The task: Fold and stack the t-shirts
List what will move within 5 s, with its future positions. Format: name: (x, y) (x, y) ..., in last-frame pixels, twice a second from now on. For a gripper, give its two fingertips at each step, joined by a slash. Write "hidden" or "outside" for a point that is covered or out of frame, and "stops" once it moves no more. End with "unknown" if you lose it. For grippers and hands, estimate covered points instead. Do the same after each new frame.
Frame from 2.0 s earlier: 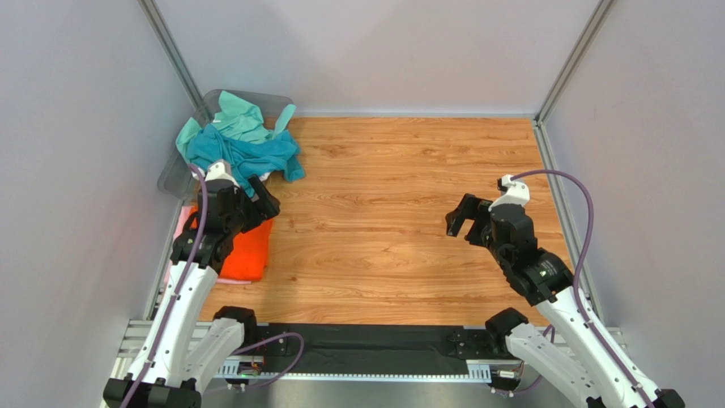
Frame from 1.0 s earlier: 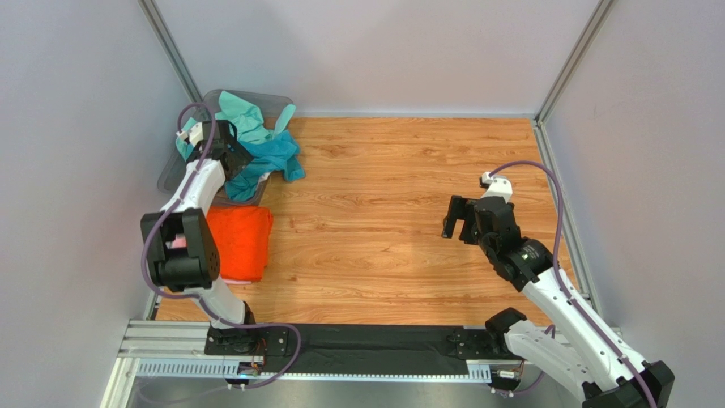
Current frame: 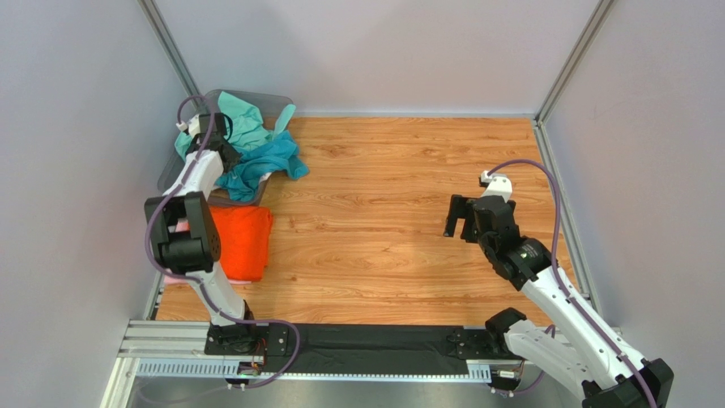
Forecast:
teal t-shirt: (252, 162) (266, 132) (376, 165) (372, 250) (369, 252) (369, 252) (369, 252) (370, 252) (366, 250) (377, 244) (387, 228)
robot's left gripper: (231, 163)/(231, 163) (260, 112)/(260, 112) (346, 128)/(346, 128) (318, 201)/(348, 199) (288, 247)/(319, 241) (303, 259)/(329, 254) (312, 258)/(329, 255) (324, 251)/(324, 251) (306, 245)/(306, 245) (309, 227)/(309, 227) (322, 182)/(323, 182)
robot's right gripper: (449, 219)/(484, 222) (454, 215)/(490, 219) (463, 215)/(498, 222) (459, 222)/(493, 231) (401, 260)/(432, 255) (378, 286)/(400, 276) (383, 283)/(399, 276) (399, 272)/(400, 272) (440, 255)/(440, 255) (472, 251)/(472, 251) (480, 244)/(480, 244)

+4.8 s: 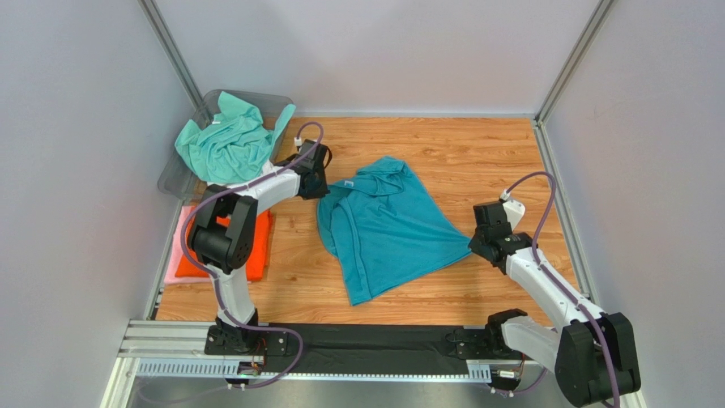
teal t-shirt: (385, 229) (391, 225) (389, 223) (389, 223) (389, 223) (392, 222) (399, 215) (410, 210) (398, 201) (408, 130) (400, 131)
robot's left gripper: (320, 195)/(320, 195) (303, 207)/(332, 203) (343, 271)/(370, 275) (360, 281)/(378, 285) (357, 287)/(363, 289) (347, 275)/(347, 275) (331, 231)/(331, 231) (288, 140)/(288, 140) (276, 69)/(276, 69) (322, 34)/(322, 34) (300, 103)/(300, 103)
robot's right gripper: (480, 246)/(480, 246) (478, 241)/(478, 241) (477, 243)/(477, 243) (475, 245)/(475, 245) (474, 245)/(474, 245) (473, 243)/(473, 243) (476, 206)/(476, 206) (544, 134)/(544, 134) (550, 81)/(550, 81) (507, 21)/(507, 21) (518, 88)/(518, 88)

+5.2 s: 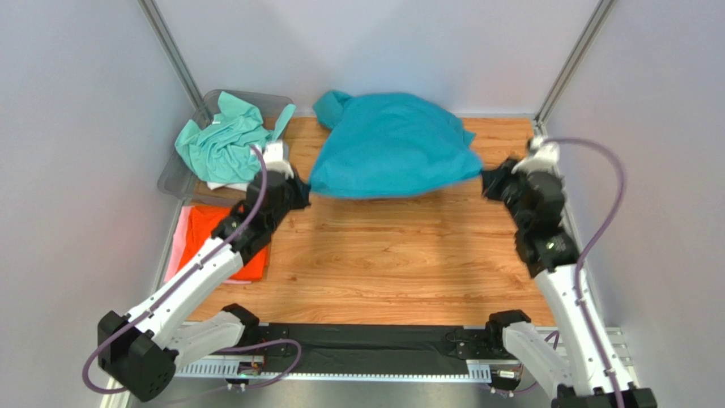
teal t-shirt: (393, 146) (382, 218) (383, 224) (388, 222) (402, 216) (410, 196) (410, 195) (410, 195) (399, 194) stops
robot's left gripper: (309, 185)/(309, 185) (301, 266)/(329, 259) (315, 244)/(344, 240) (325, 258)/(353, 257) (372, 261)/(393, 257) (421, 242)/(441, 241) (362, 177)/(388, 178) (333, 194)/(357, 187) (331, 225)/(355, 217) (324, 215)/(351, 209) (297, 281)/(319, 273)
robot's right gripper: (484, 169)/(484, 169) (455, 244)/(480, 257) (438, 240)/(463, 253) (424, 249)/(449, 263) (443, 213)/(469, 229) (456, 166)/(481, 180) (469, 187)/(497, 202) (451, 223)/(479, 237) (455, 186)/(482, 198) (485, 159)/(515, 174) (484, 210)/(512, 229)

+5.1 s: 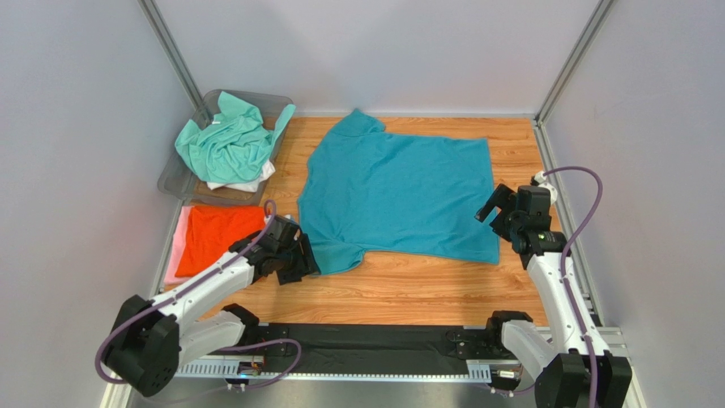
teal t-shirt: (394, 195) (394, 195) (392, 197) (388, 204) (385, 210) (386, 209) (387, 204) (388, 194) (389, 190) stops
robot's left gripper: (301, 278)/(319, 271) (312, 272)/(321, 269) (316, 273)/(316, 273) (316, 294)/(316, 294) (315, 299)/(315, 299) (316, 292)/(316, 292) (327, 261)/(327, 261) (328, 220)/(328, 220) (329, 198)/(329, 198) (328, 184)/(328, 184) (309, 192)/(335, 182)
robot's right gripper: (480, 212)/(508, 231) (477, 217)/(505, 235) (477, 224)/(505, 244) (474, 252)/(498, 276) (470, 264)/(488, 284) (479, 270)/(481, 273) (478, 259)/(478, 259) (479, 231)/(479, 231) (477, 211)/(477, 211) (478, 202)/(478, 202) (468, 184)/(493, 203)

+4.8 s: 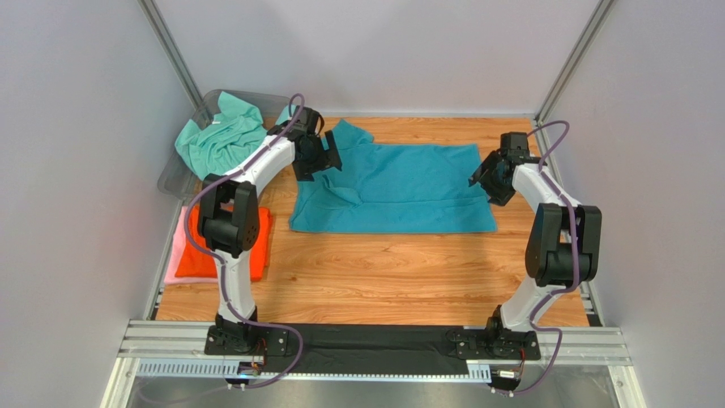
teal t-shirt: (391, 186) (391, 186) (389, 193) (384, 224) (383, 232) stops
robot's left gripper: (315, 179)/(340, 169) (310, 205)/(336, 194) (316, 223)/(340, 211) (304, 269)/(330, 260) (299, 269)/(325, 258) (296, 276)/(323, 265) (296, 276)/(322, 265) (295, 277)/(322, 265) (296, 255)/(324, 244) (303, 179)/(332, 168) (305, 161)/(327, 156)
robot's right gripper: (473, 185)/(490, 200) (449, 198)/(475, 214) (443, 211)/(468, 225) (426, 249)/(455, 257) (347, 235)/(369, 233) (340, 246)/(347, 246) (343, 239)/(346, 238) (359, 229)/(368, 228) (394, 193)/(429, 196) (459, 193)/(492, 206) (466, 202)/(497, 215)

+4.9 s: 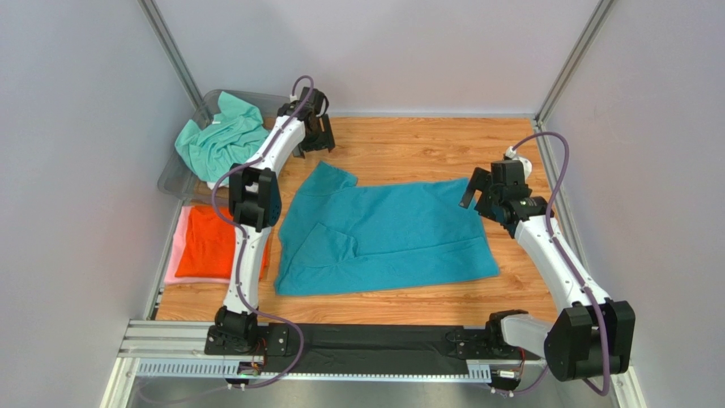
teal t-shirt: (381, 235) (381, 235) (381, 235) (381, 236) (381, 236) (381, 236) (383, 240) (385, 247) (386, 253) stops
robot's left gripper: (306, 157)/(329, 151) (318, 167)/(326, 165) (325, 169)/(325, 169) (324, 166)/(324, 166) (325, 178)/(325, 178) (326, 174)/(326, 174) (318, 194)/(318, 194) (307, 217)/(307, 217) (304, 239)/(304, 239) (303, 272)/(306, 271) (296, 276)/(319, 266)
robot's right gripper: (466, 201)/(498, 214) (463, 203)/(494, 216) (460, 202)/(491, 214) (455, 164)/(478, 174) (459, 176)/(471, 181) (465, 182)/(465, 182) (472, 190)/(472, 190) (477, 196)/(477, 197) (478, 205)/(478, 205) (477, 230)/(478, 231) (465, 226)/(495, 239)

